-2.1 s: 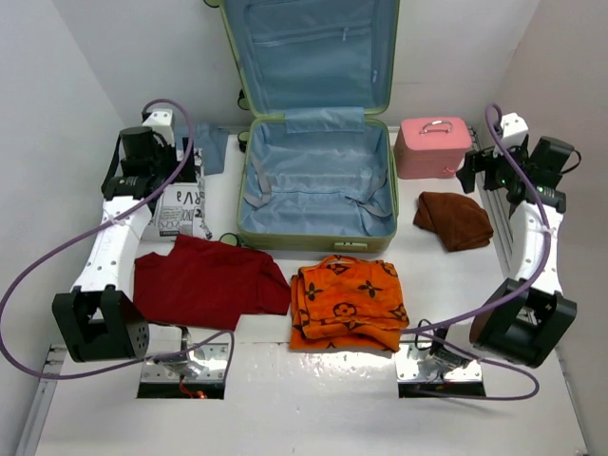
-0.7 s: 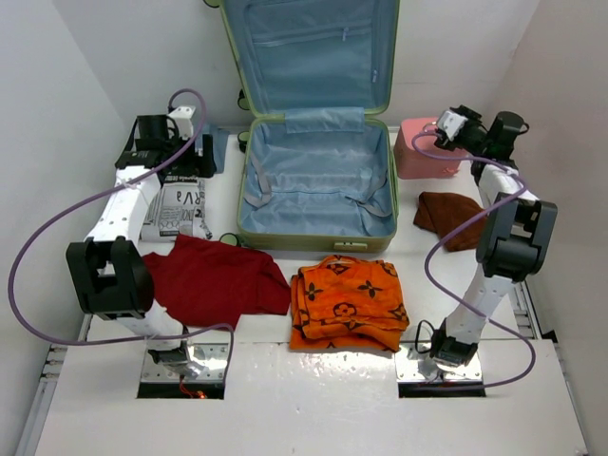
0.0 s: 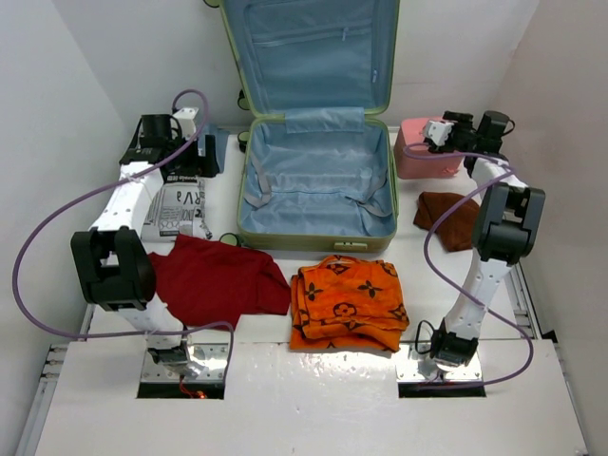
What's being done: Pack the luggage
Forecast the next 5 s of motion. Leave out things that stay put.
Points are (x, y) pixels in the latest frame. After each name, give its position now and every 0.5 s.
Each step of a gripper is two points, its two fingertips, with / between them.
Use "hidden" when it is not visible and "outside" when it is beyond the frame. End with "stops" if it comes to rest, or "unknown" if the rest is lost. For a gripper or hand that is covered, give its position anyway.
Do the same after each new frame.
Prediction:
pink vanity case: (432, 147) (429, 147) (427, 149) (428, 155) (426, 148) (390, 129) (364, 124) (347, 125) (331, 132) (339, 138) (343, 139)
robot's left gripper: (188, 165)/(218, 168) (190, 165)/(219, 168) (191, 164)/(220, 167) (193, 164)/(222, 166) (195, 164)/(223, 166) (195, 165)/(224, 166) (197, 170)/(225, 171) (197, 170)/(225, 172) (198, 172)/(226, 173) stops
robot's right gripper: (436, 132)/(444, 113) (437, 118)/(438, 114) (435, 124)/(435, 123) (437, 133)/(438, 131) (439, 124)/(439, 123) (405, 91)/(406, 90) (375, 83)/(376, 81) (360, 82)/(361, 80) (337, 98)/(338, 96) (343, 110)/(344, 109) (348, 108)/(348, 106)

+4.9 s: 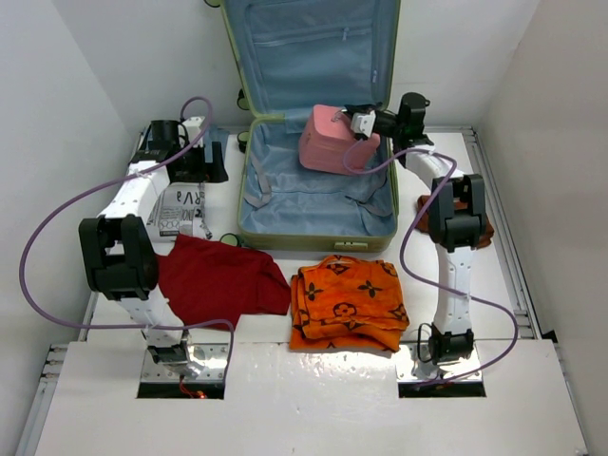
pink vanity case: (339, 140) (353, 139) (349, 144) (346, 145) stops
robot's left gripper: (199, 176)/(227, 176) (203, 178)/(230, 179) (204, 179)/(231, 180) (204, 179)/(231, 180) (205, 179)/(232, 180) (205, 178)/(232, 179) (205, 178)/(232, 179) (210, 166)/(232, 170) (172, 189)/(202, 186) (181, 186)/(211, 185) (177, 202)/(203, 199)
robot's right gripper: (346, 109)/(346, 107) (355, 107)/(355, 106) (346, 114)/(346, 111) (348, 120)/(350, 108) (344, 106)/(344, 106) (338, 110)/(338, 110) (337, 115)/(337, 114) (343, 126)/(343, 125) (357, 115)/(365, 101) (360, 160)/(370, 147) (362, 164)/(372, 152)

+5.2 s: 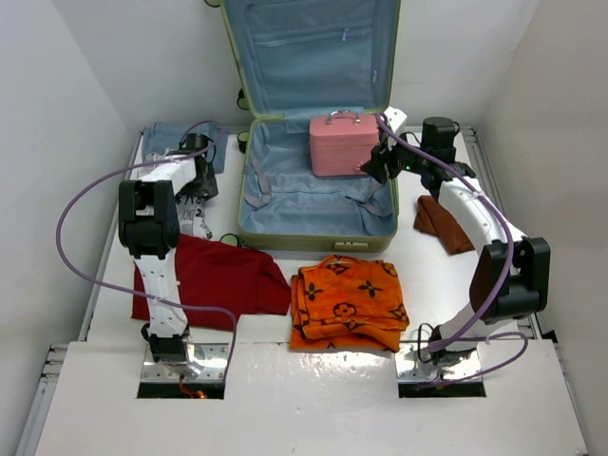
newspaper-print garment: (176, 195) (176, 195) (184, 194) (219, 173) (257, 164) (281, 175) (292, 178) stops
robot's left gripper: (179, 201)/(205, 198) (184, 199)/(201, 197) (193, 197)/(197, 196) (218, 149)/(221, 148) (281, 146)/(284, 145) (305, 173)/(308, 171) (293, 163)/(309, 157) (162, 102)/(184, 106) (179, 159)/(191, 169) (190, 161)/(198, 172) (204, 174)/(204, 174)
robot's right gripper: (362, 166)/(373, 153) (362, 168)/(373, 155) (364, 165)/(374, 153) (366, 167)/(376, 154) (367, 169)/(377, 156) (373, 171)/(384, 159) stops

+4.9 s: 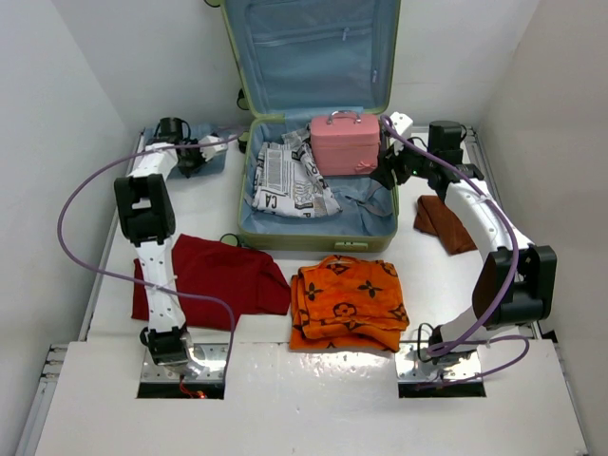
folded blue garment: (186, 151) (194, 159) (202, 167) (209, 175) (200, 167) (210, 149) (246, 136) (265, 157) (279, 167) (289, 175) (288, 175)
robot's left gripper: (199, 172)/(199, 172) (238, 179)/(242, 181) (219, 184)/(233, 195) (213, 182)/(224, 194) (218, 185)/(218, 185) (197, 141)/(198, 141) (272, 137)/(272, 137) (288, 160)/(288, 159) (313, 167)/(314, 167) (291, 154)/(306, 151) (228, 86)/(263, 93)
robot's right gripper: (371, 173)/(382, 161) (369, 176)/(379, 163) (369, 177)/(380, 165) (369, 178)/(380, 165) (370, 177)/(380, 165) (372, 180)/(382, 168) (376, 184)/(386, 172) (381, 185)/(392, 173) (383, 187)/(394, 175) (389, 188)/(401, 177) (430, 206)/(459, 201)

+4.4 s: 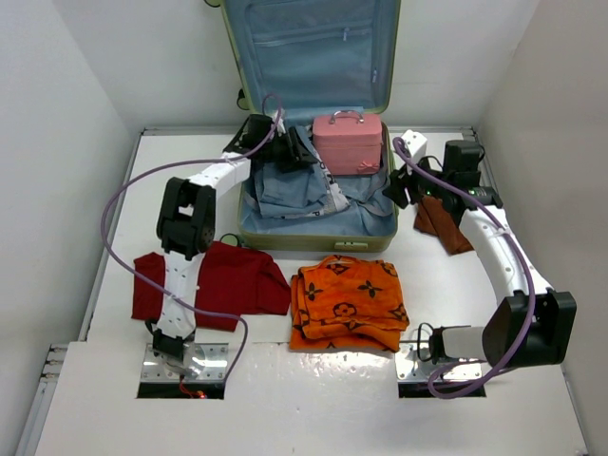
brown towel: (453, 222) (453, 222) (453, 222) (456, 220) (389, 180) (356, 192) stops
dark red shirt: (209, 281) (209, 281) (209, 281) (209, 281) (209, 281) (209, 281) (209, 281) (209, 281) (210, 282) (216, 275) (238, 246)
robot's left gripper: (305, 164)/(315, 158) (247, 91)/(280, 98) (201, 129)/(235, 131) (192, 131)/(224, 129) (178, 136)/(207, 129) (179, 145)/(207, 138) (185, 160)/(215, 163) (203, 236)/(215, 260) (204, 267)/(208, 295) (206, 270)/(207, 275) (218, 205)/(219, 209)
robot's right gripper: (384, 190)/(396, 178) (426, 192)/(449, 185) (424, 216)/(453, 212) (438, 214)/(443, 214) (404, 151)/(406, 150) (347, 193)/(348, 191) (364, 182)/(373, 167) (349, 197)/(366, 173) (363, 189)/(383, 167) (365, 190)/(385, 168) (372, 195)/(393, 174)

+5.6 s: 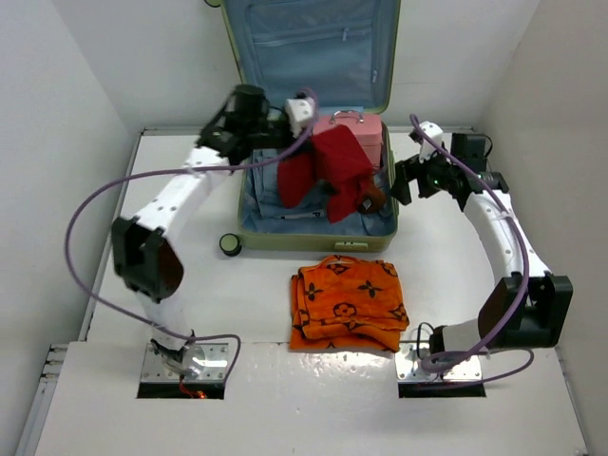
dark red shirt: (328, 171) (333, 210) stops
orange patterned towel: (348, 304) (348, 304) (348, 304) (348, 304) (348, 304) (348, 304) (347, 304) (342, 298) (313, 249) (321, 178) (324, 184)
robot's left gripper: (313, 143)/(314, 146) (329, 234)/(329, 237) (313, 190)/(321, 211) (227, 114)/(261, 132) (238, 196)/(265, 208) (231, 186)/(259, 197) (224, 174)/(254, 185) (222, 173)/(252, 183) (219, 171)/(251, 180) stops
robot's right gripper: (392, 190)/(418, 177) (399, 185)/(423, 175) (362, 189)/(378, 177) (381, 266)/(401, 254) (377, 291)/(400, 290) (376, 292)/(407, 292) (373, 298)/(384, 298) (363, 281)/(364, 280) (316, 223)/(316, 221) (353, 156)/(355, 156) (354, 175)/(357, 175)

